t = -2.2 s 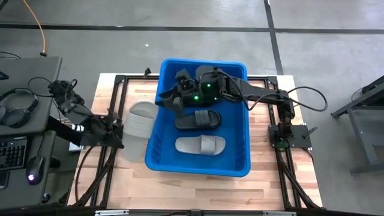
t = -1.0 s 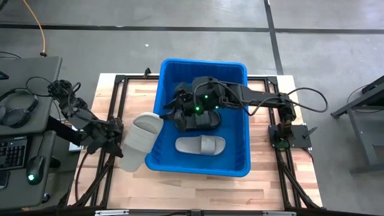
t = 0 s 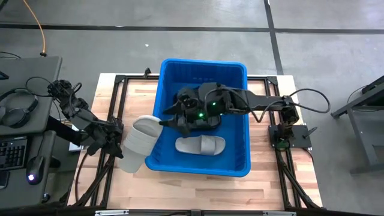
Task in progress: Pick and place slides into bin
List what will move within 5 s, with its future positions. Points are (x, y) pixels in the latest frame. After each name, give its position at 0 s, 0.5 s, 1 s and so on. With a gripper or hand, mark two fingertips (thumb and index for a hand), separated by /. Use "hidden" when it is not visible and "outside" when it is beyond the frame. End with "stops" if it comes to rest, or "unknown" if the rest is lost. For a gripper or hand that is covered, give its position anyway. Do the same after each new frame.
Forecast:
white slide sandal: (140, 143) (140, 142) (152, 134) (164, 125) (175, 115) (180, 124) (187, 138) (185, 141) (187, 138) (183, 127) (182, 120)
robot's left gripper: (123, 157)/(123, 157) (123, 157)/(123, 157) (126, 153)/(125, 154) (124, 121)/(121, 124) (123, 100)/(122, 103) (122, 101)/(121, 105) (118, 99)/(117, 103) stops
robot's right gripper: (160, 122)/(162, 113) (151, 132)/(153, 124) (154, 122)/(154, 121) (171, 115)/(171, 114) (187, 101)/(187, 101) (195, 117)/(195, 117) (201, 132)/(201, 132) (200, 135)/(200, 135) (199, 132)/(200, 132) (198, 124)/(198, 124) (199, 121)/(199, 121)

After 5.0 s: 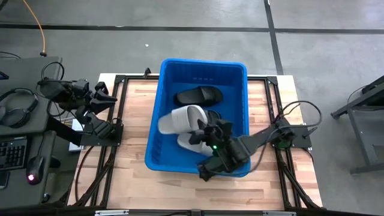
white slide sandal: (182, 120) (177, 106) (164, 104) (153, 105) (153, 104) (152, 104) (151, 109) (151, 113) (159, 124) (183, 136) (200, 139)
robot's left gripper: (117, 101)/(116, 104) (116, 101)/(114, 101) (123, 110)/(117, 109) (129, 113)/(122, 111) (124, 114)/(118, 112) (128, 112)/(123, 111) (125, 111)/(124, 111) (124, 113)/(123, 113) (133, 124)/(133, 124) (162, 134)/(162, 134) (181, 131)/(181, 132)
robot's right gripper: (200, 121)/(200, 121) (198, 110)/(198, 110) (186, 104)/(186, 103) (177, 103)/(178, 103) (184, 108)/(185, 108) (175, 103)/(175, 103) (166, 105)/(167, 105) (184, 116)/(191, 114) (203, 115)/(213, 110) (203, 121)/(212, 112) (224, 114)/(233, 106)

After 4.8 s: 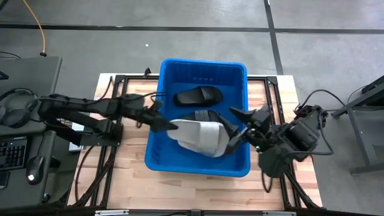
white slide sandal: (199, 136) (202, 145) (200, 143) (198, 141) (193, 141) stops
white slide sandal: (202, 145) (202, 145) (199, 145) (197, 145) (192, 144) stops
blue plastic bin: (200, 118) (200, 118) (197, 119) (194, 120) (189, 120) stops
robot's left gripper: (177, 126)/(178, 126) (185, 137)/(185, 137) (187, 132)/(188, 132) (178, 134)/(183, 136) (172, 138)/(182, 140) (169, 128)/(179, 133) (167, 115)/(177, 124) (182, 110)/(177, 126) (150, 112)/(138, 128) (127, 105)/(117, 119) (127, 103)/(119, 116)
robot's right gripper: (219, 116)/(227, 108) (224, 113)/(233, 105) (224, 114)/(233, 105) (223, 116)/(232, 107) (223, 117)/(233, 107) (222, 120)/(231, 110) (225, 119)/(234, 109) (226, 115)/(235, 107) (211, 119)/(220, 112) (203, 128)/(212, 123) (187, 137)/(194, 132)

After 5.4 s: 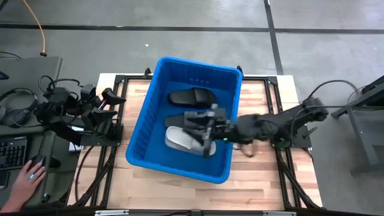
black computer mouse: (35, 170) (36, 170) (36, 170) (36, 170) (36, 170) (32, 172) (27, 174) (24, 176) stops
human hand: (31, 161)/(41, 163) (31, 161)/(41, 164) (31, 161)/(42, 164) (31, 161)/(42, 164) (31, 161)/(43, 164) (27, 162)/(38, 166) (23, 164)/(34, 168) (20, 166)/(31, 170) stops
robot's left gripper: (126, 101)/(118, 113) (128, 101)/(123, 115) (127, 102)/(122, 117) (134, 109)/(129, 124) (133, 107)/(129, 124) (133, 110)/(127, 127) stops
robot's right gripper: (180, 130)/(183, 120) (233, 117)/(230, 109) (258, 122)/(253, 114) (249, 120)/(247, 112) (243, 124)/(242, 116) stops

